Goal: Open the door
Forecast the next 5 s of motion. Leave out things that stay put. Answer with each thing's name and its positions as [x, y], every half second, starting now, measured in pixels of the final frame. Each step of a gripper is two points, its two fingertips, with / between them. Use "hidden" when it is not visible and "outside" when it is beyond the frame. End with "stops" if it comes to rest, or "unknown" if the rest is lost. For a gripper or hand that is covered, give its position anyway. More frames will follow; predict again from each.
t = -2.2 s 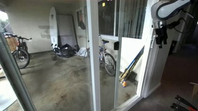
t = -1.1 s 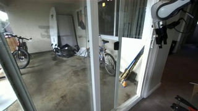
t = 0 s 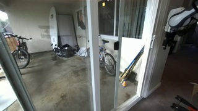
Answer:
gripper: [169, 47]/[165, 49] [166, 46]/[161, 49] [168, 46]/[161, 47] [166, 43]/[159, 44] [165, 43]/[159, 44] [165, 40]/[159, 41] [163, 39]/[158, 40] [161, 41]/[156, 42] [160, 42]/[155, 44] [160, 42]/[155, 43] [158, 42]/[154, 43]

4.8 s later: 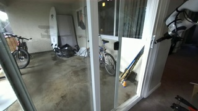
white-framed sliding glass door: [121, 52] [121, 52] [121, 52] [121, 52] [120, 52] [119, 52] [116, 52] [114, 52] [113, 52] [113, 52] [111, 52]
gripper: [159, 42]/[155, 43] [157, 43]/[153, 44] [154, 43]/[151, 44] [151, 43]/[148, 45] [150, 43]/[147, 45] [150, 44]/[147, 47] [149, 45]/[146, 48] [147, 45]/[145, 48] [147, 45]/[144, 48] [147, 44]/[144, 48] [145, 43]/[142, 47]

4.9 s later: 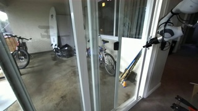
white-framed sliding glass door: [112, 52] [109, 53] [102, 53] [91, 53] [79, 53] [69, 53] [66, 54] [63, 54] [61, 55] [59, 55] [57, 55]
gripper: [146, 43]/[143, 47] [144, 43]/[141, 47] [140, 44]/[137, 48] [135, 46]/[132, 50] [130, 47]/[127, 52] [126, 46]/[124, 52] [125, 47]/[122, 53] [122, 50]/[120, 55] [115, 54]/[114, 60] [108, 56]/[107, 63] [109, 54]/[109, 61]

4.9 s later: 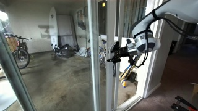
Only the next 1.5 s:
gripper: [108, 53]/[107, 61] [115, 57]/[114, 65] [116, 58]/[115, 65] [121, 58]/[120, 64]

